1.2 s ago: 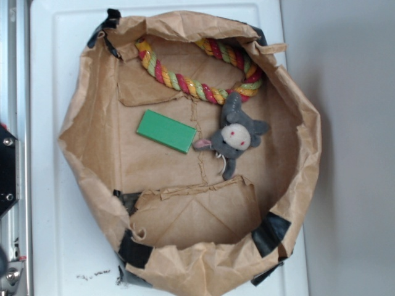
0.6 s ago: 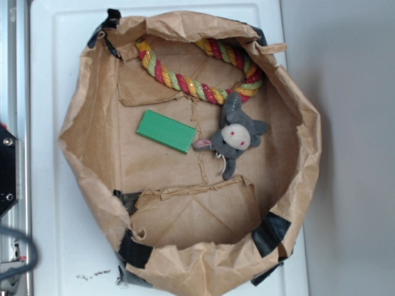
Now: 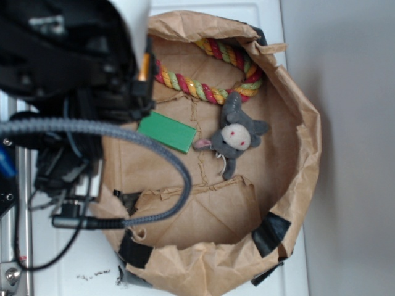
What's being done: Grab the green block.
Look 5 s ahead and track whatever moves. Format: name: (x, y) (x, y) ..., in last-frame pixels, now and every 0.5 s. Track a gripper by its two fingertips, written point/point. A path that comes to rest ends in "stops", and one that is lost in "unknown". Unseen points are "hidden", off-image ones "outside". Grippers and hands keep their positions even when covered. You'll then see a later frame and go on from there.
robot's right gripper: (115, 94)/(102, 181) (115, 94)/(101, 181) (153, 107)/(144, 183) (174, 108)/(167, 168) (155, 131)/(144, 185) (167, 143)/(154, 194) (163, 144)/(146, 198) (168, 124)/(152, 181) (182, 134)/(171, 186) (183, 143)/(170, 191) (178, 158)/(170, 186)

